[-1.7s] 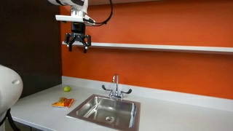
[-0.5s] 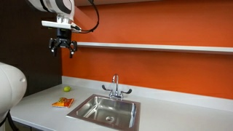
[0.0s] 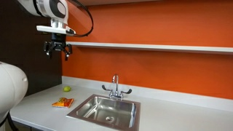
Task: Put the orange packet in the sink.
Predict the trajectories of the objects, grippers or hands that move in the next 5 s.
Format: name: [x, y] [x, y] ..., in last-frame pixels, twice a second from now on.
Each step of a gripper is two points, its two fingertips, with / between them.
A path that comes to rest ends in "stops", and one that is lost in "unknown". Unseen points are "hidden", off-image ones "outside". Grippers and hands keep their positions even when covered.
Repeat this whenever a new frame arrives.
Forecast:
gripper: [67, 61]/[52, 59] [69, 68]/[55, 67] [72, 77]/[59, 77] [73, 86]/[61, 86] [71, 92]/[59, 92] [68, 95]/[55, 95] [67, 98]/[54, 98] [67, 101]/[55, 100] [67, 101]/[55, 100] stops

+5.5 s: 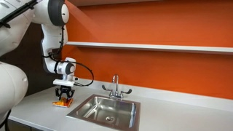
orange snack packet: [63, 103] [64, 102] [66, 99] [68, 96] [74, 93] [80, 91] [88, 91] [96, 93] [98, 98] [97, 106] [96, 114]
gripper: [67, 102]/[60, 101] [65, 101]/[64, 101] [65, 100]/[65, 100] [68, 95]/[67, 95] [70, 89]/[70, 89] [78, 89]/[78, 89] [89, 90]/[89, 90] [97, 93]/[96, 93] [99, 97]/[99, 97] [97, 106]/[97, 106] [96, 113]/[96, 113]

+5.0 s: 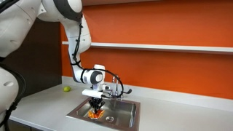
orange snack packet: [96, 114] [95, 118] [94, 120] stops
gripper: [96, 113]/[96, 113] [94, 119]/[94, 119] [94, 121]/[94, 121] [94, 122]/[94, 122] [95, 123]/[92, 122] [100, 119]/[91, 117] [103, 110]/[93, 108] [102, 104]/[92, 102] [98, 100]/[88, 98] [92, 98]/[80, 96] [88, 94]/[75, 92]

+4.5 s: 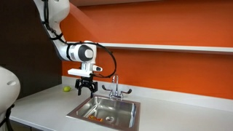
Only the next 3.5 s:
gripper: [92, 98]/[80, 95] [87, 94]/[75, 91] [83, 88]/[71, 86] stops

